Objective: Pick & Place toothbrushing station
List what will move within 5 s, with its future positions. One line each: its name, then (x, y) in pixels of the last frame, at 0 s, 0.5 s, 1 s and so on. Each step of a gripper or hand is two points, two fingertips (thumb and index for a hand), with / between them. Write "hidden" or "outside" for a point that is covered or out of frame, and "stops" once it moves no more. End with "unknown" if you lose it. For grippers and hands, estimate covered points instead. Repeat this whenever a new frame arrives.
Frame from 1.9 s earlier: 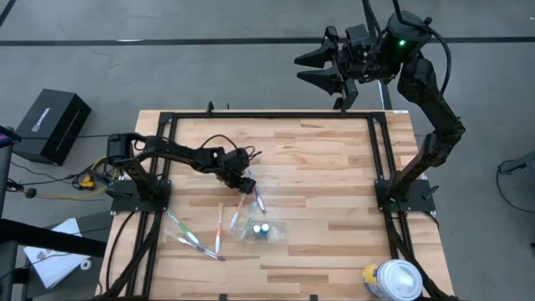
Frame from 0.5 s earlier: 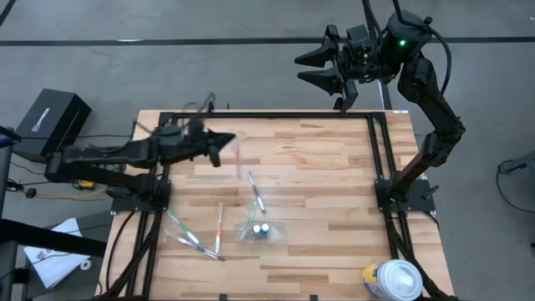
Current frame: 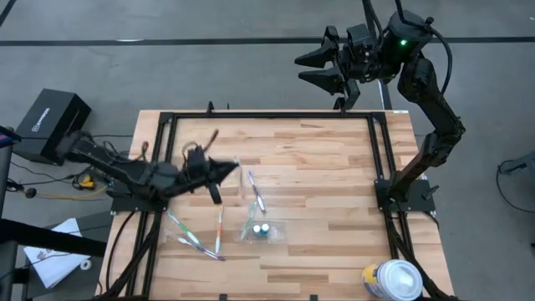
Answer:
orange toothbrush: (241, 178) (242, 204) (246, 221) (247, 227) (248, 228) (249, 227) stops
robot's left gripper: (237, 162)/(237, 162) (243, 196)/(243, 196) (245, 213)/(245, 213) (245, 222)/(245, 223) (244, 222)/(247, 229) (239, 206)/(244, 215) (239, 156)/(245, 158) (240, 160)/(248, 160) (241, 170)/(249, 170) (246, 174)/(254, 174) (253, 178)/(259, 178)
robot's right gripper: (298, 74)/(295, 62) (299, 74)/(295, 63) (298, 81)/(294, 70) (297, 88)/(293, 76) (297, 87)/(293, 76) (299, 83)/(294, 71) (299, 84)/(294, 71) (298, 82)/(295, 70) (292, 81)/(290, 70) stops

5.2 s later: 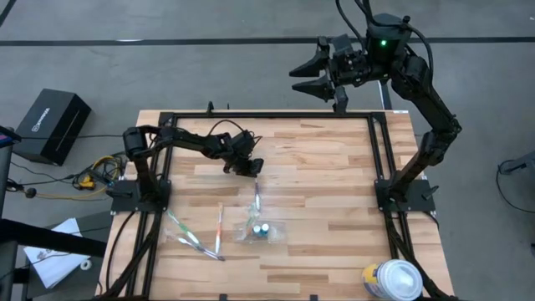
purple toothbrush: (257, 191) (266, 173) (259, 164) (245, 189) (237, 207) (234, 215) (233, 221) (233, 226) (235, 225) (239, 222) (242, 220)
robot's left gripper: (255, 178)/(256, 178) (269, 156)/(269, 156) (254, 139)/(254, 139) (239, 186)/(239, 186) (234, 203)/(234, 203) (234, 207)/(234, 207) (231, 215)/(231, 215) (231, 222)/(230, 226) (232, 219)/(230, 227) (234, 210)/(234, 217) (223, 201)/(227, 206)
robot's right gripper: (292, 86)/(290, 75) (293, 88)/(290, 77) (293, 87)/(290, 77) (291, 79)/(289, 69) (278, 80)/(276, 71) (260, 88)/(259, 80) (259, 86)/(257, 78) (260, 85)/(257, 77) (266, 87)/(261, 78) (270, 88)/(264, 79) (271, 90)/(265, 81)

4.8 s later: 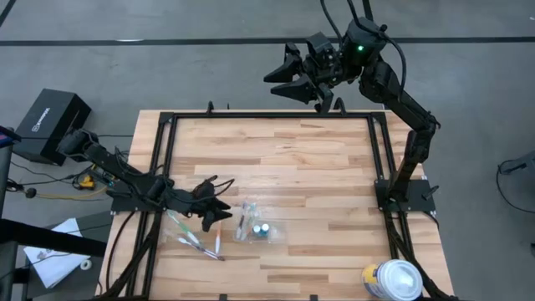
orange toothbrush: (219, 228) (219, 228) (219, 228) (220, 227) (229, 221) (242, 201) (250, 172) (267, 164) (289, 181) (286, 214) (284, 217)
hand on the right: outside outside (523, 62)/(513, 60) (415, 11)/(407, 10) outside outside outside outside outside outside (239, 28)/(243, 33)
robot's left gripper: (231, 208)/(233, 215) (211, 203)/(218, 204) (214, 208)/(221, 208) (219, 213)/(226, 213) (230, 203)/(231, 203) (244, 176)/(244, 176) (244, 144)/(244, 144) (261, 148)/(261, 148) (291, 174)/(291, 174) (291, 199)/(291, 199) (291, 205)/(291, 205)
robot's right gripper: (271, 89)/(265, 80) (272, 91)/(266, 81) (273, 92)/(267, 82) (275, 91)/(269, 81) (278, 88)/(272, 79) (279, 85)/(274, 78) (279, 75)/(274, 68) (292, 60)/(288, 52) (326, 57)/(322, 50) (340, 58)/(336, 51) (338, 58)/(333, 51)

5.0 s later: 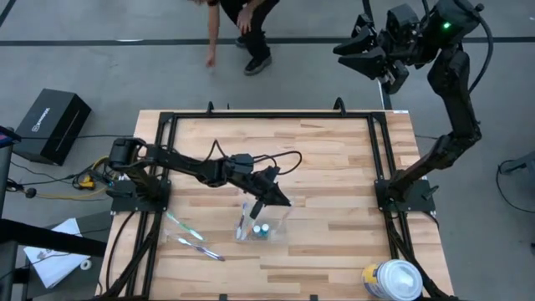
orange toothbrush: (284, 217) (283, 221) (282, 228) (285, 234) stops
robot's left gripper: (291, 205)/(291, 205) (289, 211)/(289, 211) (290, 210)/(288, 215) (292, 198)/(287, 208) (253, 149)/(255, 159) (194, 176)/(195, 186) (178, 200)/(177, 209) (180, 209)/(179, 218) (172, 217)/(173, 226) (171, 217)/(172, 224) (172, 230)/(172, 230)
robot's right gripper: (338, 58)/(333, 51) (338, 58)/(333, 51) (337, 62)/(333, 55) (337, 62)/(333, 55) (339, 61)/(334, 53) (338, 64)/(334, 55) (338, 64)/(333, 55) (334, 67)/(329, 58) stops

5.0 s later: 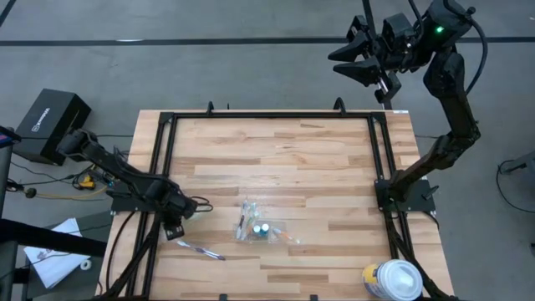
green toothbrush: (182, 221) (212, 203) (232, 166) (247, 140) (259, 133) (261, 132) (262, 132) (261, 133) (260, 134) (262, 132) (279, 103)
robot's left gripper: (173, 231)/(173, 231) (207, 215)/(207, 215) (223, 189)/(222, 189) (242, 158)/(242, 158) (252, 148)/(252, 148) (256, 148)/(255, 148) (255, 147)/(255, 147) (254, 149)/(254, 149) (253, 148)/(253, 148) (253, 145)/(253, 145) (250, 131)/(248, 130)
robot's right gripper: (332, 67)/(328, 58) (328, 69)/(324, 60) (288, 115)/(285, 106) (281, 137)/(279, 128) (270, 139)/(268, 131) (266, 135)/(264, 126) (264, 135)/(262, 127) (255, 136)/(254, 127) (255, 132)/(255, 128) (258, 125)/(258, 125) (273, 109)/(273, 109)

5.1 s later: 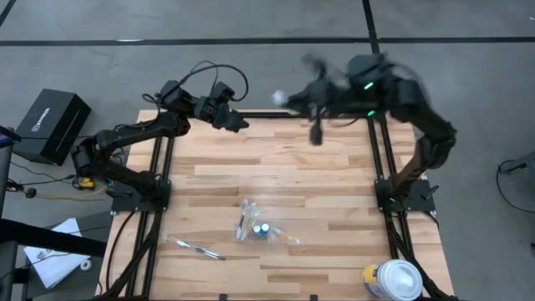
green toothbrush: (282, 100) (319, 123) (313, 170) (302, 203) (301, 207) (292, 203) (283, 206) (282, 209) (281, 211) (280, 213) (280, 216)
robot's right gripper: (279, 104)/(279, 104) (315, 114)/(315, 114) (311, 168)/(311, 168) (298, 200)/(298, 200) (297, 205)/(297, 205) (286, 201)/(286, 201) (278, 203)/(278, 203) (277, 209)/(277, 209) (276, 209)/(276, 209) (277, 214)/(277, 214) (276, 216)/(277, 212)

